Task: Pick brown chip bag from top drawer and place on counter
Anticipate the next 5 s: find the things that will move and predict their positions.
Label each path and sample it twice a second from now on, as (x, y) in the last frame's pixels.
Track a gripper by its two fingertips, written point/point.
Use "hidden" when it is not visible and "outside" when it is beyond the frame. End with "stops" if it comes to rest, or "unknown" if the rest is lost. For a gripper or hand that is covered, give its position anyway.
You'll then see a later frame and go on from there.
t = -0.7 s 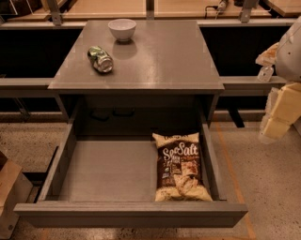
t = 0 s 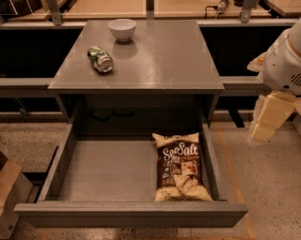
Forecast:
robot gripper: (253, 143)/(248, 67) (245, 147)/(242, 74) (236, 150)/(237, 80) (222, 157)/(225, 93) (197, 166)/(205, 115) (194, 169)/(203, 120) (191, 172)/(202, 125) (178, 173)/(195, 132) (169, 178)/(190, 141) (163, 182)/(186, 149) (164, 181)/(183, 157)

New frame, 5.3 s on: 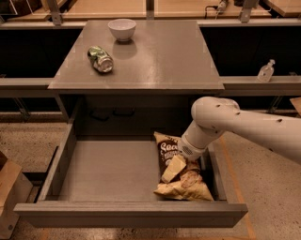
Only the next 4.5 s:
brown chip bag: (181, 168) (181, 167) (181, 165) (181, 136) (184, 105) (182, 99) (180, 81) (181, 51) (181, 29) (180, 36)
robot gripper: (165, 180)/(180, 163) (166, 176)/(178, 164) (168, 169)/(177, 159) (171, 137)/(178, 127) (174, 109)/(181, 96) (173, 102)/(180, 89) (171, 84)/(178, 71) (172, 53)/(180, 40) (173, 30)/(180, 17) (171, 37)/(179, 25)

